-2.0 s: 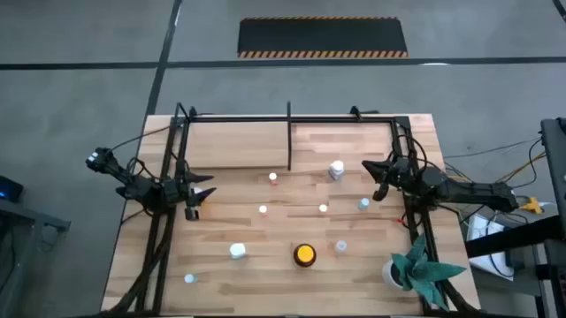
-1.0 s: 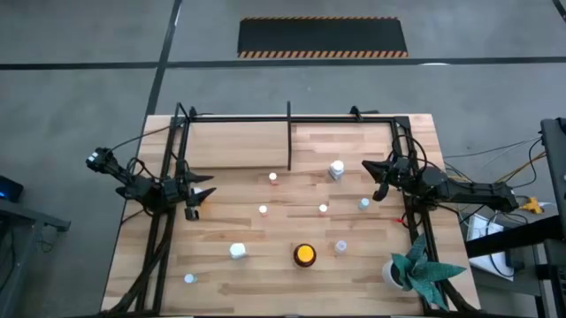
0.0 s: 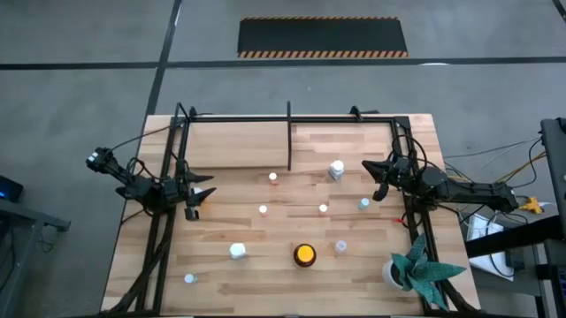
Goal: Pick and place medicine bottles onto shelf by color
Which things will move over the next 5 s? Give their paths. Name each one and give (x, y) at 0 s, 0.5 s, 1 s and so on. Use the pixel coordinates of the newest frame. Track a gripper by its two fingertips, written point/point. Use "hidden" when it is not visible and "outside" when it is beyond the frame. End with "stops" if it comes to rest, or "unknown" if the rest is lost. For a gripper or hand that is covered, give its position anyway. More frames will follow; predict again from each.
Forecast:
robot's left gripper: (216, 180)/(218, 190) (216, 180)/(218, 190) (215, 178)/(217, 188) (215, 179)/(216, 188) (204, 171)/(202, 179) (205, 163)/(205, 170) (223, 167)/(224, 175) (252, 184)/(255, 194) (270, 204)/(273, 214) (264, 205)/(267, 218) (262, 200)/(266, 213)
robot's right gripper: (362, 164)/(362, 164) (362, 164)/(362, 164) (362, 164)/(362, 164) (362, 164)/(362, 164) (365, 157)/(365, 157) (368, 152)/(368, 152) (368, 159)/(368, 159) stops

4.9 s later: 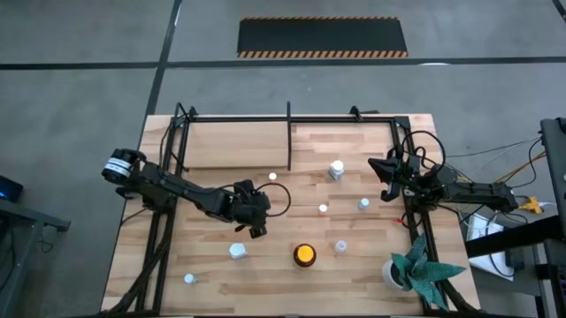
robot's left gripper: (263, 200)/(268, 213) (262, 202)/(265, 213) (262, 205)/(264, 211) (262, 204)/(263, 210) (217, 153)/(221, 157) (193, 146)/(199, 148) (196, 152)/(201, 154) (196, 152)/(202, 154) (195, 151)/(202, 154) (191, 150)/(200, 153) (207, 156)/(215, 160)

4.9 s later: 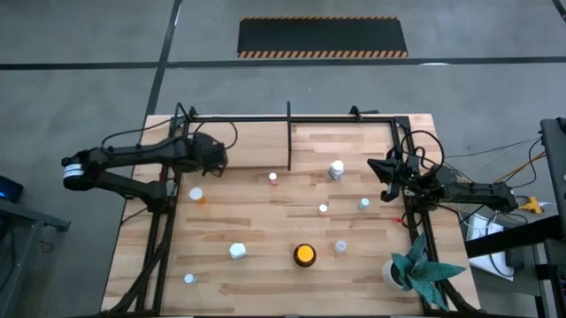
robot's left gripper: (201, 153)/(210, 157) (217, 187)/(225, 191) (195, 197)/(207, 203) (188, 190)/(205, 196) (188, 187)/(205, 192) (188, 188)/(205, 193) (191, 190)/(205, 194) (194, 191)/(204, 195) (219, 192)/(228, 198) (247, 165)/(253, 175) (222, 147)/(231, 152)

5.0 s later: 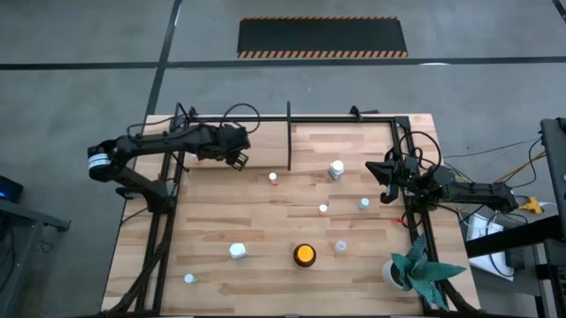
robot's left gripper: (222, 147)/(231, 152) (218, 149)/(227, 155) (217, 146)/(226, 153) (217, 146)/(225, 153) (217, 146)/(224, 153) (218, 146)/(225, 153) (216, 144)/(226, 153) (227, 147)/(236, 155) (263, 165)/(270, 176) (274, 173)/(278, 186) (275, 175)/(280, 186)

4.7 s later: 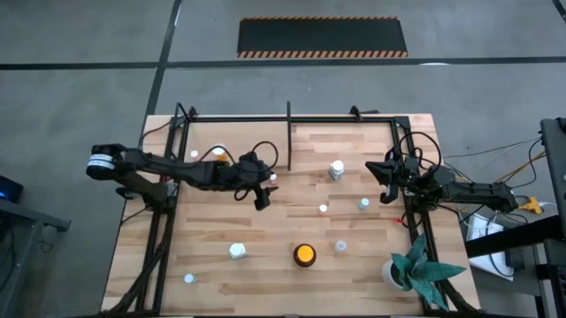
small pink bottle with white cap: (273, 179) (273, 179) (273, 179) (273, 179) (273, 179) (273, 179) (272, 180) (276, 173) (249, 138) (258, 125) (260, 124)
robot's left gripper: (274, 174)/(278, 186) (274, 173)/(279, 184) (272, 170)/(277, 181) (272, 170)/(277, 182) (271, 171)/(276, 182) (271, 172)/(275, 182) (272, 175)/(274, 179) (274, 166)/(276, 171) (246, 132)/(249, 136) (256, 121)/(259, 124) (257, 120)/(261, 123)

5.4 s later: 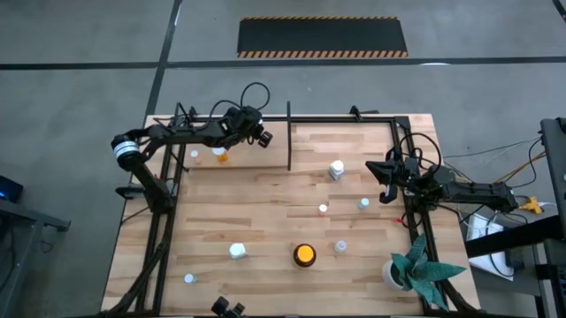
robot's left gripper: (256, 121)/(260, 123) (255, 123)/(259, 126) (253, 122)/(260, 127) (265, 131)/(271, 139) (277, 197)/(280, 208) (270, 232)/(272, 244) (234, 236)/(237, 253) (234, 238)/(239, 256) (235, 242)/(240, 257) (236, 245)/(239, 255) (254, 235)/(254, 246)

